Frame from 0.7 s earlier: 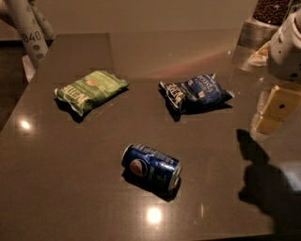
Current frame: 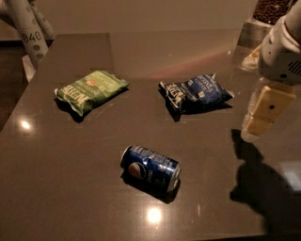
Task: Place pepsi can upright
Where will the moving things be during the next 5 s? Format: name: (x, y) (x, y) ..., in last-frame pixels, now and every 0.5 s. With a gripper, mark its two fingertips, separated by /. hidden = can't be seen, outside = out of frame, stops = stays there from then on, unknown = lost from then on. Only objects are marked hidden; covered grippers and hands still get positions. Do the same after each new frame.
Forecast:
blue pepsi can: (150, 169) (151, 168) (151, 168) (151, 168) (151, 168) (151, 169) (151, 169) (152, 166) (155, 147) (157, 126) (158, 114)
robot gripper: (247, 138)/(244, 65) (215, 150)/(217, 77) (182, 161)/(191, 89) (151, 172)/(167, 102) (131, 180)/(155, 114) (121, 185)/(149, 124) (121, 186)/(151, 132) (125, 176)/(143, 143) (125, 156)/(143, 123) (125, 131)/(142, 100) (127, 116)/(142, 87)

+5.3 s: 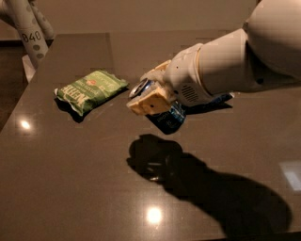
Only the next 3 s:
blue pepsi can: (158, 106) (160, 103) (165, 104) (172, 107) (177, 110) (183, 113) (188, 116)
robot gripper: (129, 106)/(142, 78) (134, 100)/(148, 73) (143, 98)/(159, 74) (152, 100)/(170, 78) (160, 103)/(178, 82) (166, 105)/(186, 85) (171, 108)/(193, 86)

